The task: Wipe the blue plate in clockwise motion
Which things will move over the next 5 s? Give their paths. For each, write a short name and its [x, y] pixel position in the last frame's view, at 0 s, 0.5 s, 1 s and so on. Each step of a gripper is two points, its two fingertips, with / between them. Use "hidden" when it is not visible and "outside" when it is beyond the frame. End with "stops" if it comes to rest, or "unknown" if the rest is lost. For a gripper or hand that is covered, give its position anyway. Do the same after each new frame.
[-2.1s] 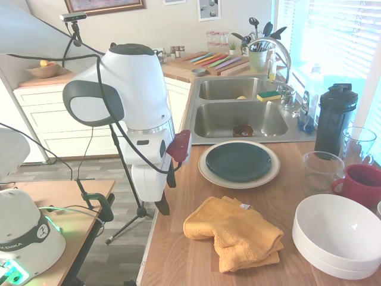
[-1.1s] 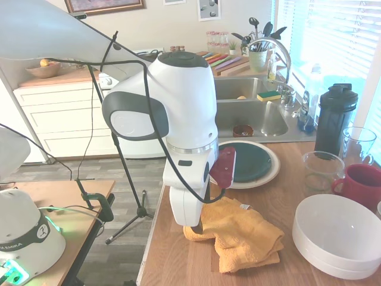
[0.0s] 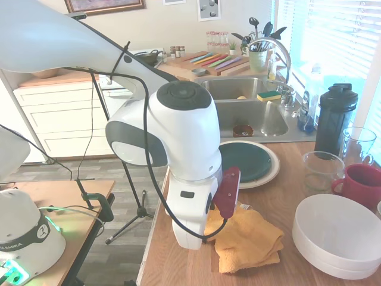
orange towel: [233, 232] [234, 232] [235, 232] [235, 232] [236, 229] [239, 211] [240, 155] [252, 141] [241, 149] [227, 150] [223, 147]
gripper: [202, 241]/[209, 209] [206, 238]/[212, 207] [207, 236]/[212, 209] [209, 231]/[212, 214] [211, 223]/[211, 221] [212, 196]/[212, 196] [221, 141]/[221, 141] [235, 128]/[235, 128] [228, 136]/[228, 136] [213, 141]/[213, 141] [210, 138]/[210, 138]

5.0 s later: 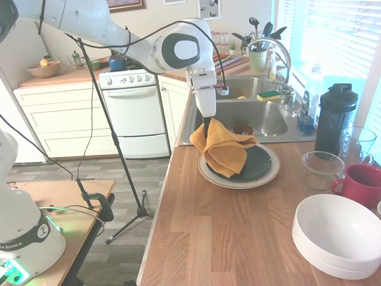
orange towel: [223, 147] [241, 144] [257, 150] [247, 155] [232, 158] [227, 154] [229, 152] [242, 155] [255, 158] [257, 162] [243, 163]
gripper: [210, 138]/[210, 138] [229, 135]/[229, 135] [248, 143]/[248, 143] [242, 155]/[242, 155] [213, 155]/[213, 155] [208, 145]/[208, 145] [218, 142]/[218, 142] [238, 149]/[238, 149] [248, 155]/[248, 155] [249, 164]/[249, 164] [227, 165]/[227, 165]

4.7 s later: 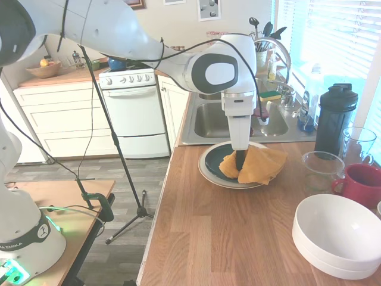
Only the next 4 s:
orange towel: [255, 164] [235, 162] [224, 154] [225, 147] [233, 142] [240, 153] [249, 198] [254, 233] [249, 224]
gripper: [241, 166]/[241, 166] [220, 160]/[220, 160] [212, 149]/[212, 149] [215, 141]/[215, 141] [220, 132]/[220, 132] [223, 141]/[223, 141] [231, 176]/[231, 176] [236, 211]/[236, 211] [230, 198]/[230, 198]

